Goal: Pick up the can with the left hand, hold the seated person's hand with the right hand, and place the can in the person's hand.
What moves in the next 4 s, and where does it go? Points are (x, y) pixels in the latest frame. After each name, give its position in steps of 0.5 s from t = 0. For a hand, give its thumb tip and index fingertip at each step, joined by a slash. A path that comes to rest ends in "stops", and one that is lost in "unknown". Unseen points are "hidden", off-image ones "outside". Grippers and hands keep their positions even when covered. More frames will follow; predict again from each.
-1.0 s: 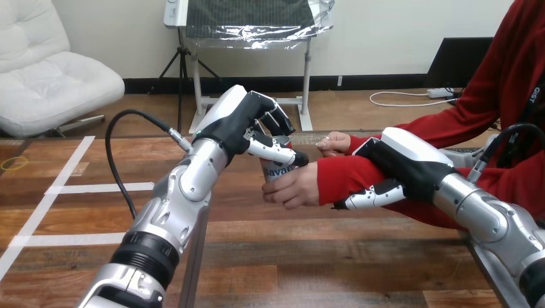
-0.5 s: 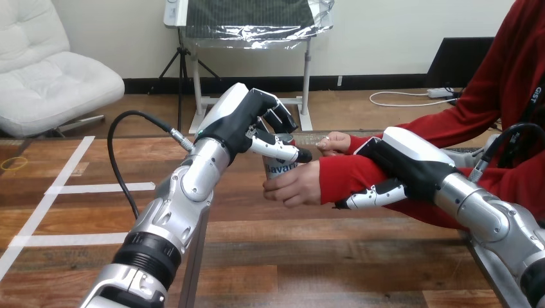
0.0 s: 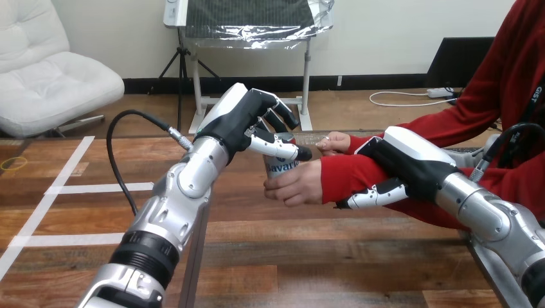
red and white Bavaria can: (282, 164) (278, 160) (275, 163) (276, 166) (278, 170) (282, 177) (291, 192) (304, 203) (323, 199)
left robot hand: (310, 155)/(297, 124) (329, 136)/(316, 100) (319, 106)/(303, 76) (280, 86)/(271, 69) (250, 81)/(250, 71) (227, 84)/(234, 77) (212, 103)/(225, 92) (196, 127)/(213, 116) (183, 142)/(205, 128)
right robot hand: (336, 205)/(349, 163) (330, 200)/(345, 159) (329, 196)/(341, 161) (328, 188)/(328, 160) (324, 189)/(315, 157) (321, 189)/(305, 153) (324, 174)/(313, 141) (336, 143)/(320, 105) (342, 136)/(313, 75)
human hand on the left: (292, 166)/(264, 185) (288, 161)/(260, 180) (288, 164)/(260, 184) (289, 166)/(261, 188) (292, 170)/(264, 194) (296, 176)/(270, 201) (305, 188)/(280, 214) (316, 197)/(290, 221) (335, 200)/(302, 214)

